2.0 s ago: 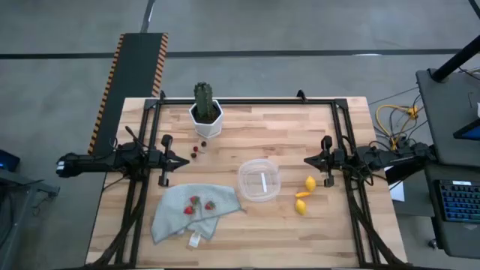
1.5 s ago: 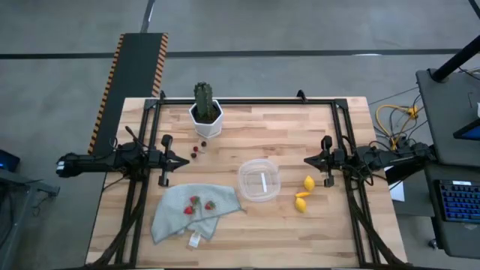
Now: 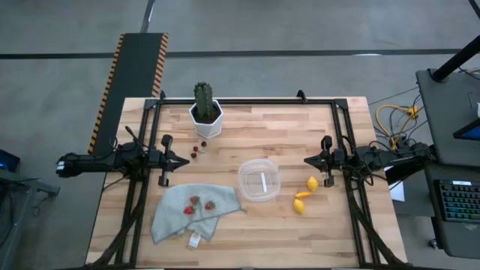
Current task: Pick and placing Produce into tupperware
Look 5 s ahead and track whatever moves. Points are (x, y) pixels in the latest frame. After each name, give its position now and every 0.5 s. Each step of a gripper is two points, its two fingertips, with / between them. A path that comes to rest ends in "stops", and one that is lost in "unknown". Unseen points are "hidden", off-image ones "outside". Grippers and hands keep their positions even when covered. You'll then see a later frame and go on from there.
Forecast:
robot's right gripper: (304, 160)/(304, 160) (304, 160)/(304, 160) (304, 160)/(304, 160) (304, 160)/(304, 159) (305, 157)/(305, 156) (308, 161)/(306, 150) (312, 164)/(317, 152) (309, 174)/(319, 165) (311, 182)/(322, 174) (306, 186)/(319, 179) (309, 186)/(322, 178)

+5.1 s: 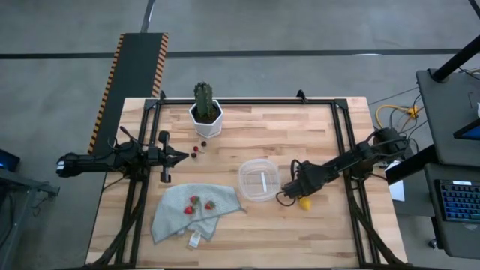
robot's right gripper: (309, 186)/(321, 179) (308, 187)/(319, 181) (310, 186)/(318, 181) (311, 186)/(318, 181) (309, 184)/(315, 178) (282, 174)/(288, 167) (263, 171)/(267, 164) (261, 176)/(265, 168) (261, 176)/(266, 167) (260, 175)/(265, 166) (277, 177)/(281, 167)

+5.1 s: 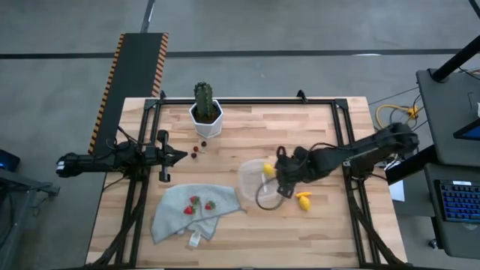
robot's right gripper: (281, 179)/(285, 169) (299, 195)/(301, 184) (304, 199)/(310, 191) (302, 207)/(310, 199) (300, 208)/(311, 198) (300, 207)/(309, 199) (302, 206)/(308, 200) (301, 207)/(306, 200) (282, 194)/(287, 186) (270, 179)/(274, 171) (266, 178)/(270, 170)

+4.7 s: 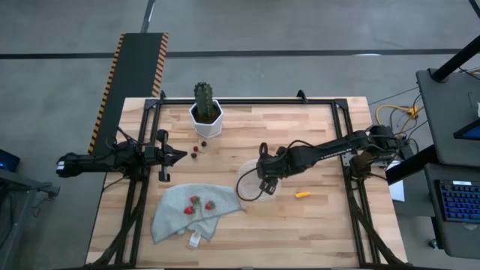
robot's right gripper: (266, 177)/(270, 169) (265, 180)/(269, 173) (266, 183)/(270, 176) (266, 183)/(270, 175) (266, 185)/(270, 176) (266, 186)/(271, 176) (264, 181)/(268, 170) (284, 192)/(285, 178) (302, 195)/(304, 183) (301, 199)/(302, 188) (299, 199)/(301, 188)

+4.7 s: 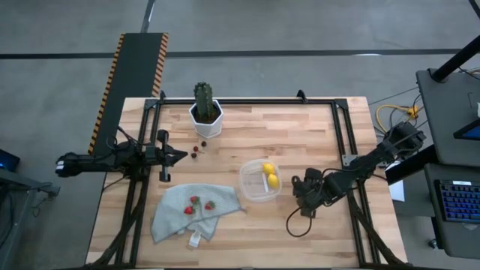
robot's right gripper: (299, 200)/(301, 189) (300, 199)/(301, 188) (299, 200)/(300, 191) (300, 196)/(300, 195) (297, 193)/(297, 192) (283, 184)/(283, 184) (270, 179)/(270, 179) (267, 188)/(267, 188) (269, 191)/(269, 189) (269, 192)/(269, 188) (269, 175)/(270, 172)

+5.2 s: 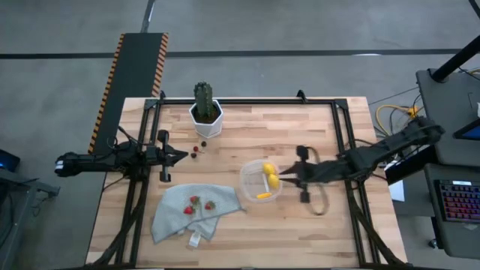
robot's left gripper: (188, 154)/(188, 154) (188, 153)/(188, 153) (188, 153)/(188, 153) (188, 154)/(188, 154) (190, 155)/(190, 155) (192, 154)/(192, 155) (198, 156)/(198, 161) (206, 175)/(205, 181) (210, 196)/(210, 202) (212, 201)/(213, 206) (214, 200)/(215, 206)
robot's right gripper: (279, 177)/(279, 174) (296, 180)/(295, 177) (305, 169)/(305, 167) (306, 162)/(306, 160) (304, 155)/(304, 155) (304, 152)/(304, 152) stops

